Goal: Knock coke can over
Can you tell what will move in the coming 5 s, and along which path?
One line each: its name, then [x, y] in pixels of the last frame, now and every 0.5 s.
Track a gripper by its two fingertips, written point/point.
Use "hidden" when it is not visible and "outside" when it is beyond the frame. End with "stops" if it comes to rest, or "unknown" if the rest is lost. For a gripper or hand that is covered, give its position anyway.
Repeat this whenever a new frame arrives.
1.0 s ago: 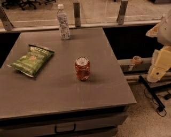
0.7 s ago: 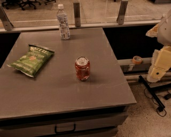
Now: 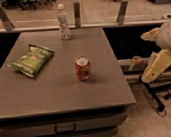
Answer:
red coke can: [83, 68] [83, 68] [83, 68] [83, 68] [83, 68] [83, 68] [82, 68] [80, 65] [78, 62] [79, 60] [82, 65]
robot gripper: [144, 80]/[141, 37] [125, 82]/[125, 41] [106, 83]/[106, 45] [103, 83]/[103, 45] [98, 85]/[99, 49] [90, 81]/[92, 54] [83, 78]/[84, 59] [81, 75]/[82, 58] [79, 71]/[80, 57] [82, 67]/[81, 54] [86, 67]/[84, 56]

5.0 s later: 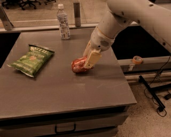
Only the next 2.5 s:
red coke can: [82, 65] [83, 66] [83, 68] [82, 68] [82, 65] [82, 64]
robot gripper: [86, 67]/[84, 56] [87, 69]/[85, 58] [88, 71]/[85, 59] [89, 74]/[85, 57] [93, 76]/[87, 50] [95, 75]/[90, 45]

